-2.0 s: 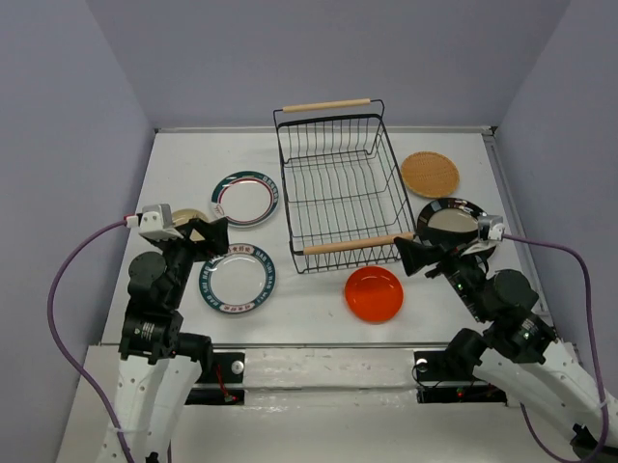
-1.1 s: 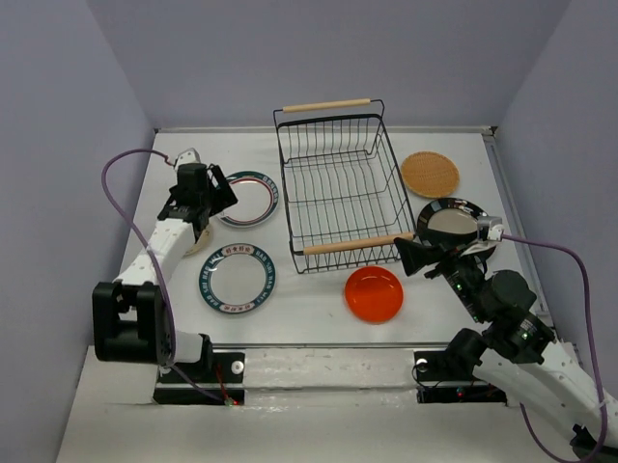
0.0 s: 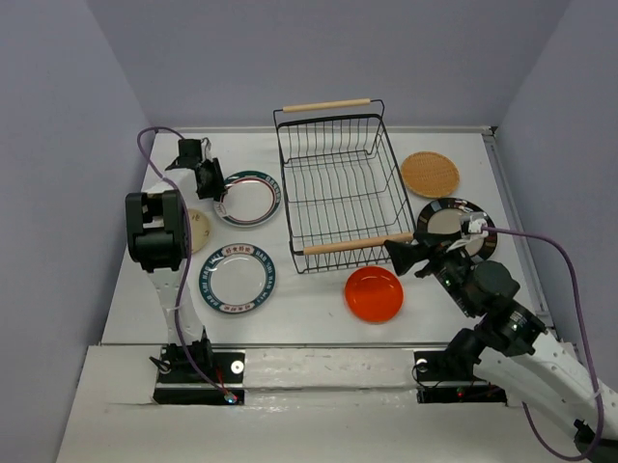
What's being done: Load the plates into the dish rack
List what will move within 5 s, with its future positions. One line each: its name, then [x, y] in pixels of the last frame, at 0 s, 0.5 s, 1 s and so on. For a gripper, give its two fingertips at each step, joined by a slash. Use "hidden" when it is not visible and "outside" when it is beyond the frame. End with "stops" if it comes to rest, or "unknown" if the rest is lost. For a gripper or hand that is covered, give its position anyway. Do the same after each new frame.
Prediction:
white plate with green and red rim: [247, 199] [252, 184] [227, 175] [225, 161] [269, 197] [295, 195] [360, 132] [370, 135] hidden [370, 156] [371, 158]
robot's left gripper: [217, 193]/[226, 190] [222, 182]/[223, 182] [197, 172]/[198, 171] [187, 172]/[188, 171] [225, 198]/[226, 198] [233, 209]/[250, 213] [238, 221]/[262, 231] [237, 228]/[263, 237] stops
robot's right gripper: [385, 239]/[411, 232] [379, 241]/[406, 233] [371, 237]/[396, 229] [335, 222]/[360, 211] [299, 205]/[321, 192] [308, 192]/[309, 191] [384, 124]/[385, 124] [384, 133]/[385, 133] [379, 146]/[380, 146] [383, 151]/[385, 151] [376, 153]/[393, 152]

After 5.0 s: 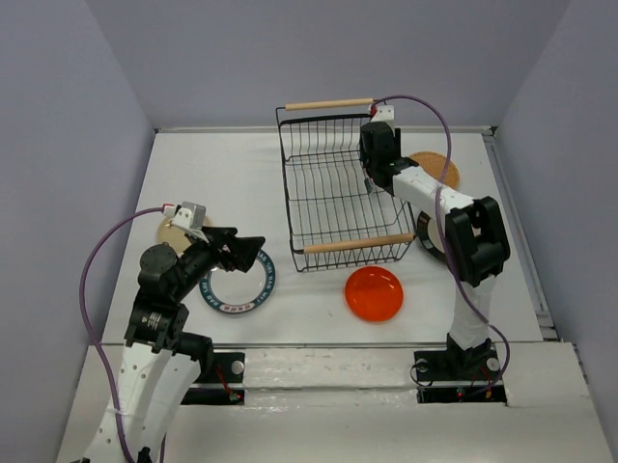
small beige plate: [185, 232] [185, 232] [185, 232] [185, 232] [185, 232] [182, 224] [192, 208] [239, 209] [269, 209] [308, 168] hidden
robot's left gripper: [237, 228]/[263, 237] [237, 228]/[263, 236] [218, 229]/[247, 227] [182, 251]/[201, 229] [170, 272]/[177, 247] [169, 248]/[169, 248] [155, 213]/[155, 213] [209, 209]/[209, 209] [238, 214]/[239, 214] [227, 209]/[250, 213] [231, 218]/[256, 222]
robot's right gripper: [376, 153]/[393, 152] [377, 132]/[404, 134] [343, 179]/[366, 175] [346, 217]/[363, 208] [343, 236]/[357, 226] [342, 237]/[356, 226] [334, 226]/[348, 216] [280, 212]/[295, 199] [279, 204]/[280, 203] [321, 156]/[323, 155] [359, 145]/[361, 145]

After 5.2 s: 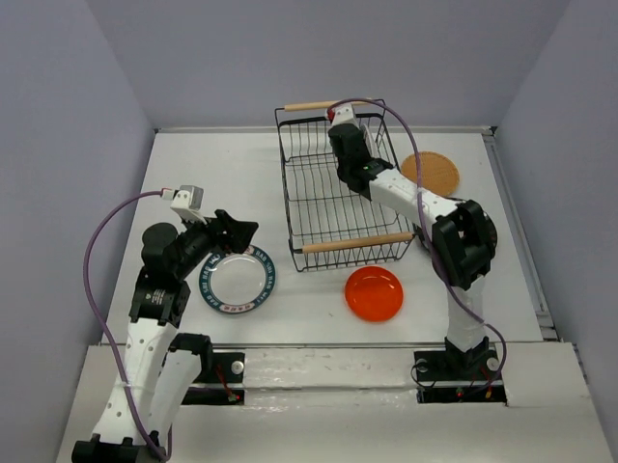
orange plate: [374, 294] [374, 294] [374, 294] [374, 294] [374, 294] [374, 294] [374, 294] [376, 295] [376, 297] [362, 302] [350, 291]
robot's left gripper: [231, 219]/[256, 223] [231, 220]/[257, 223] [232, 220]/[256, 222] [249, 239]/[265, 242] [290, 288]/[303, 291] [319, 312]/[338, 314] [344, 305]/[359, 302] [351, 306]/[362, 303] [355, 302]/[355, 302] [340, 307]/[340, 307] [309, 284]/[309, 284]
robot's right gripper: [360, 149]/[362, 148] [365, 152]/[366, 151] [357, 161]/[372, 158] [350, 144]/[375, 140] [358, 148]/[386, 146] [359, 175]/[384, 172] [360, 183]/[385, 180] [361, 183]/[385, 179] [360, 187]/[384, 183] [362, 196]/[385, 191] [355, 235]/[370, 217]

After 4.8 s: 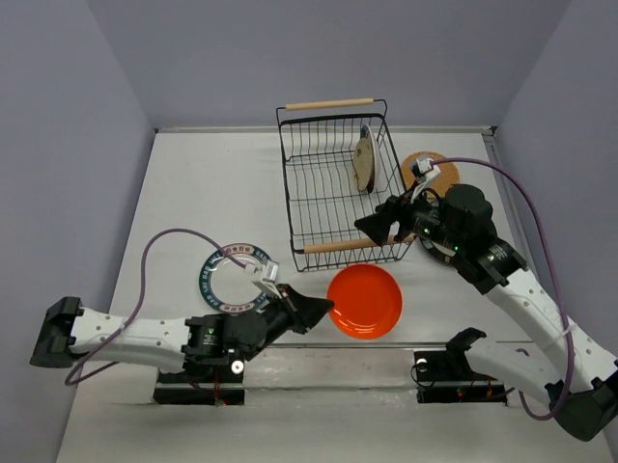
orange plate: [364, 301] [327, 275] [323, 265] [328, 228] [343, 155] hidden hidden [356, 170] stops
robot's left gripper: [330, 299]/[330, 299] [295, 278]/[295, 278] [290, 271]/[290, 271] [268, 260]/[293, 261] [219, 252]/[245, 248] [253, 257]/[289, 260] [251, 230]/[284, 227] [255, 233]/[286, 230] [247, 232]/[278, 231] [235, 238]/[266, 244] [235, 239]/[266, 247]
robot's right gripper: [354, 223]/[372, 209] [352, 255]/[359, 233] [344, 259]/[349, 241] [338, 224]/[338, 223] [360, 155]/[361, 155] [364, 157]/[365, 157] [365, 161]/[366, 161] [353, 167]/[368, 166] [385, 141]/[407, 145] [455, 163]/[465, 176] [465, 164]/[475, 176]

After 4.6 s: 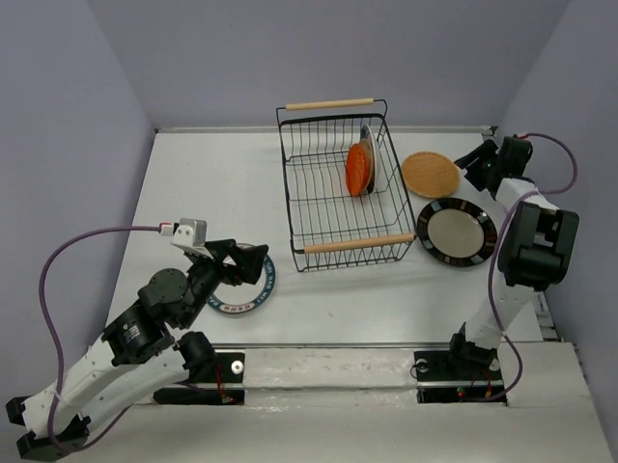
tan woven plate: [430, 175] [430, 175] [429, 174] [428, 171] [429, 126] [392, 117] [339, 149] [341, 156] [339, 166] stops
robot's left gripper: [235, 239]/[266, 245] [234, 239]/[266, 246] [234, 237]/[266, 244] [233, 236]/[265, 243] [234, 235]/[266, 241] [228, 232]/[260, 236] [227, 232]/[259, 235] [227, 232]/[259, 236] [227, 232]/[260, 236] [227, 232]/[260, 235] [221, 231]/[255, 230]
robot's right gripper: [457, 162]/[466, 174] [462, 166]/[471, 179] [448, 173]/[455, 184] [446, 182]/[446, 182] [477, 139]/[477, 139] [383, 96]/[384, 96] [349, 137]/[350, 137] [350, 147]/[351, 147] [346, 160]/[349, 160] [335, 157]/[357, 155] [288, 193]/[312, 184]

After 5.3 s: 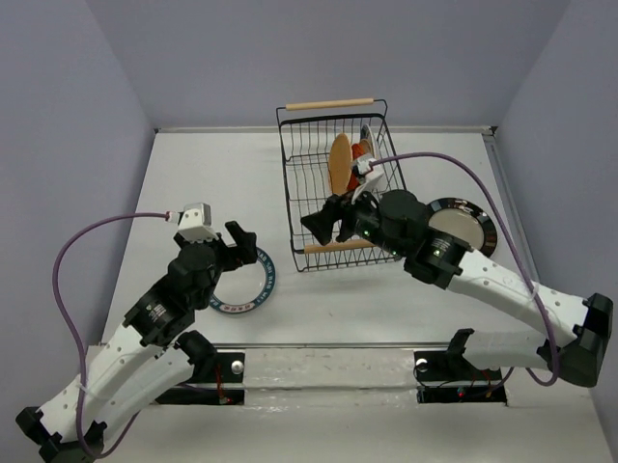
white plate with lettered teal rim: [238, 278] [238, 278] [238, 278] [238, 278] [237, 256] [236, 247] [236, 245] [235, 237] [233, 216] [230, 194] [258, 201]
robot's left gripper: [220, 239]/[253, 234] [217, 262]/[244, 245] [230, 259]/[235, 255] [239, 258]/[239, 258] [231, 231]/[231, 231] [203, 189]/[207, 184] [189, 259]/[205, 234] [211, 265]/[216, 256] [201, 248]/[201, 248] [185, 211]/[185, 211] [220, 214]/[220, 214]
robot's right gripper: [299, 220]/[319, 208] [308, 238]/[326, 224] [319, 240]/[336, 226] [317, 241]/[335, 228] [314, 240]/[332, 227] [315, 242]/[333, 229] [314, 242]/[332, 229] [313, 241]/[331, 229] [305, 246]/[328, 230] [291, 219]/[317, 199] [286, 189]/[315, 170]

